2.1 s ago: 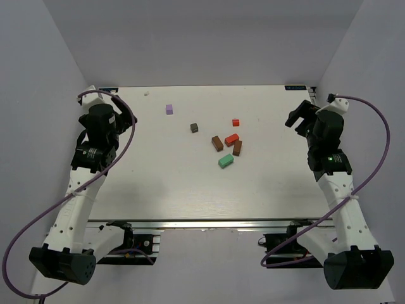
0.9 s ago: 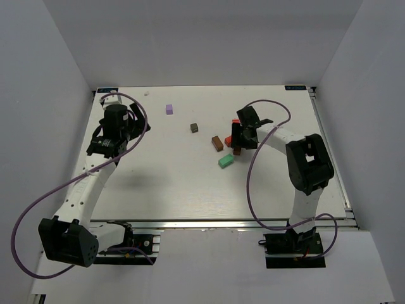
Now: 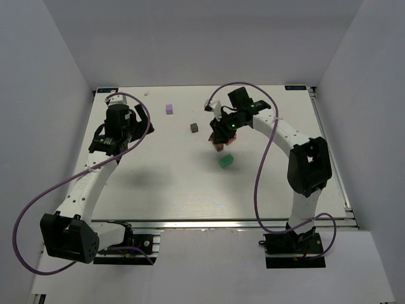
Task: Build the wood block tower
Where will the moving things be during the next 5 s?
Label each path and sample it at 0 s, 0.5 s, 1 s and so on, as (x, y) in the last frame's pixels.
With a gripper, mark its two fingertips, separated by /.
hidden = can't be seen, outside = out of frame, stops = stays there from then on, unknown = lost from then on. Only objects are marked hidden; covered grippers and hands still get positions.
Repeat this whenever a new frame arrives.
brown rectangular block: (215, 139) (199, 161) (195, 165) stops
robot's left gripper: (131, 132)/(150, 124) (132, 133)/(152, 125) (132, 133)/(152, 125) (132, 133)/(151, 126) (131, 134)/(150, 126) (131, 134)/(150, 127) (131, 134)/(150, 127) (131, 135)/(150, 127) (134, 137)/(153, 131) (136, 140)/(156, 134) (137, 140)/(156, 135)
robot's right gripper: (214, 143)/(216, 138) (198, 165)/(200, 159) (193, 168)/(195, 162) (191, 169)/(195, 153) (208, 134)/(219, 122) (214, 142)/(224, 134) (214, 147)/(225, 136) (226, 142)/(230, 125) (235, 146)/(235, 128) (231, 145)/(230, 128) (229, 143)/(228, 131)

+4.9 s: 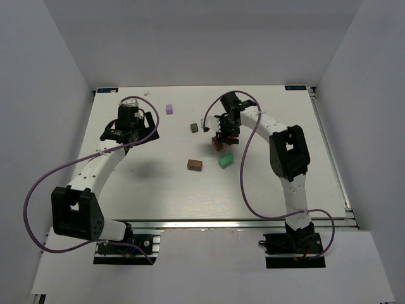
red rectangular block: (232, 139) (232, 139) (227, 137) (220, 137) (215, 165) (216, 172) (211, 168) (210, 168) stops
robot's right gripper: (229, 144)/(228, 130) (231, 145)/(230, 131) (231, 141)/(231, 135) (226, 135)/(229, 128) (215, 166)/(217, 160) (215, 173)/(217, 167) (211, 170)/(213, 164) (209, 169)/(211, 162) (208, 169)/(209, 162) (207, 169)/(208, 162) (205, 177)/(209, 160)

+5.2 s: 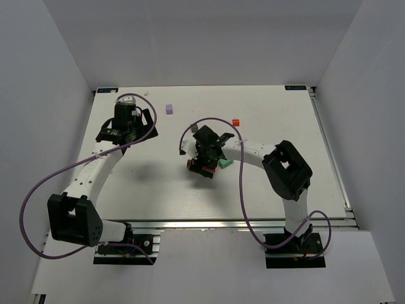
robot's right gripper: (205, 175)/(209, 158) (203, 166)/(208, 149) (210, 155)/(222, 139) (210, 173)/(222, 160) (221, 168)/(233, 154) (230, 125)/(244, 108) (225, 133)/(232, 113) (227, 138)/(247, 141) (225, 158)/(243, 163) (222, 157)/(238, 163) (226, 158)/(233, 161)

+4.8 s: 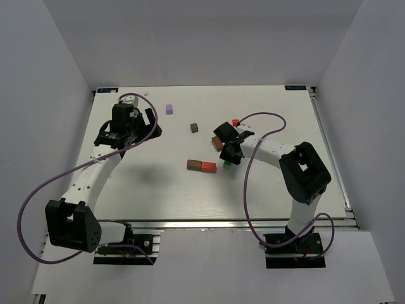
green arch block: (228, 161) (225, 155) (203, 146) (199, 154) (200, 159) stops
robot's right gripper: (226, 158)/(233, 161) (221, 153)/(228, 153) (202, 149)/(203, 141) (197, 159)/(196, 152) (199, 162)/(199, 155) stops

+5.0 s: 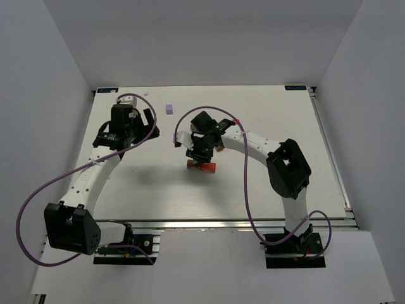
robot's right gripper: (199, 163)/(200, 156) (200, 164)/(200, 158) (200, 165)/(200, 157) (199, 167)/(201, 155) (198, 165)/(200, 147) (214, 113)/(214, 113) (216, 141)/(216, 141) (210, 153)/(210, 153) (209, 154)/(209, 154) stops

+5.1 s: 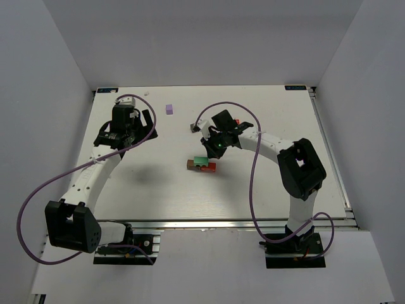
brown rectangular block: hidden hidden hidden (218, 144) (218, 144) (218, 144) (214, 143) (209, 143) (203, 146) (200, 155) (200, 158)
robot's right gripper: (209, 157)/(209, 157) (208, 157)/(208, 157) (208, 157)/(208, 157) (209, 143)/(219, 133) (211, 141)/(224, 130) (212, 145)/(222, 137) (215, 144)/(220, 140) (214, 140)/(219, 136) (202, 148)/(205, 142) (199, 161)/(200, 154) (199, 161)/(200, 154)

